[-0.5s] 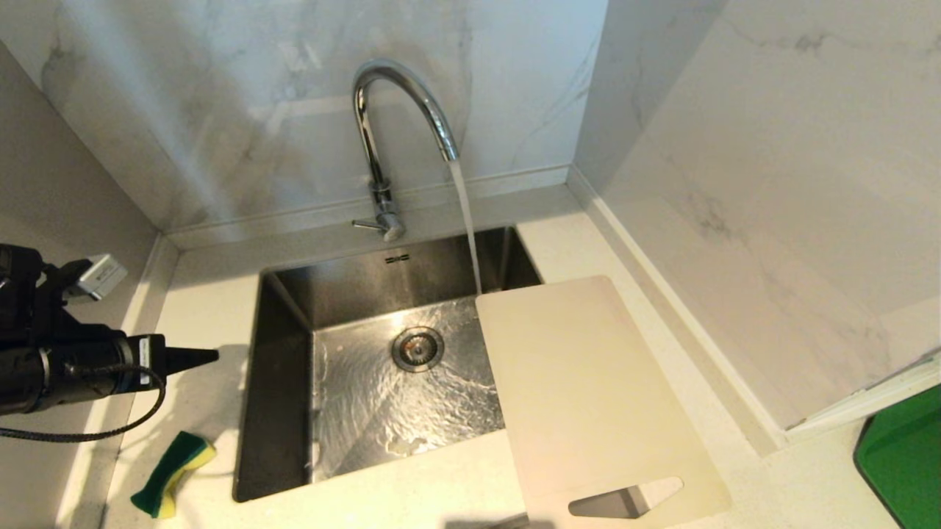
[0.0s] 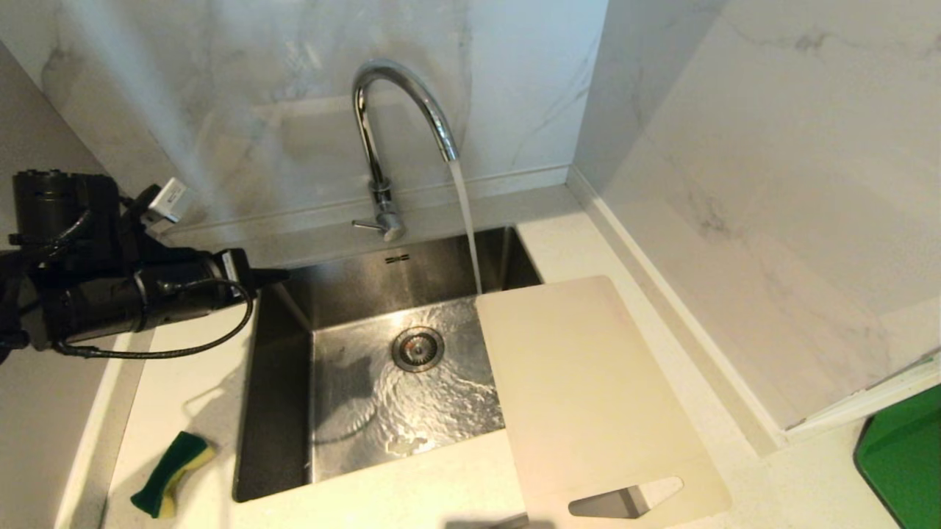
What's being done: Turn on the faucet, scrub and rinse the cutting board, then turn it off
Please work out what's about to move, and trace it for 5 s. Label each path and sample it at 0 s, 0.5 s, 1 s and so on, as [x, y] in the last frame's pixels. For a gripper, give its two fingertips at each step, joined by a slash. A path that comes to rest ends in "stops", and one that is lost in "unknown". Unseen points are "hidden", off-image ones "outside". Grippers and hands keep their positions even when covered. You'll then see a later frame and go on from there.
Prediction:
robot's left gripper: [282, 279]/[283, 278] [350, 214]/[351, 213] [376, 205]/[377, 204] [382, 213]/[383, 212] [372, 210]/[372, 210] [357, 199]/[358, 199] [356, 199]/[357, 199] [356, 186]/[357, 186] [315, 155]/[315, 154] [178, 149]/[179, 149] [98, 197]/[99, 197]

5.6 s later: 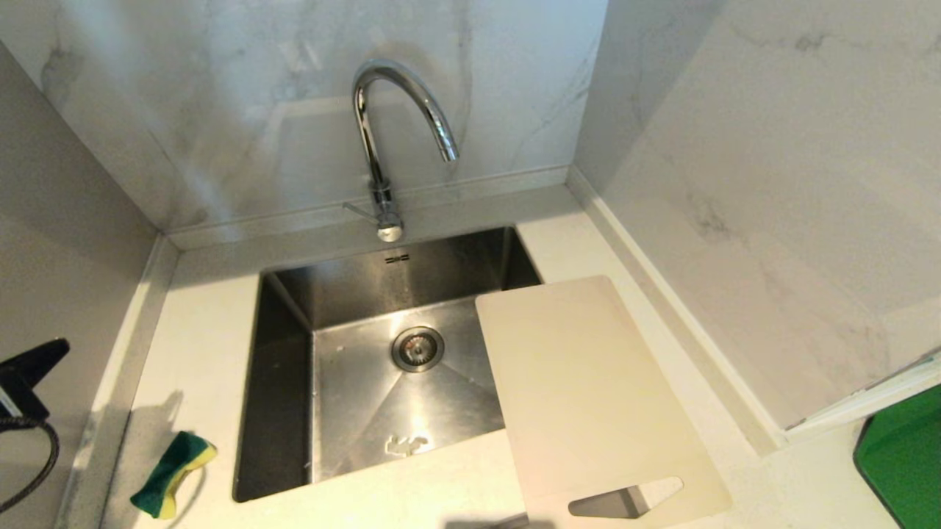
robot's left gripper: [62, 350]/[63, 349] [65, 448]/[66, 448] outside outside outside outside outside outside stops

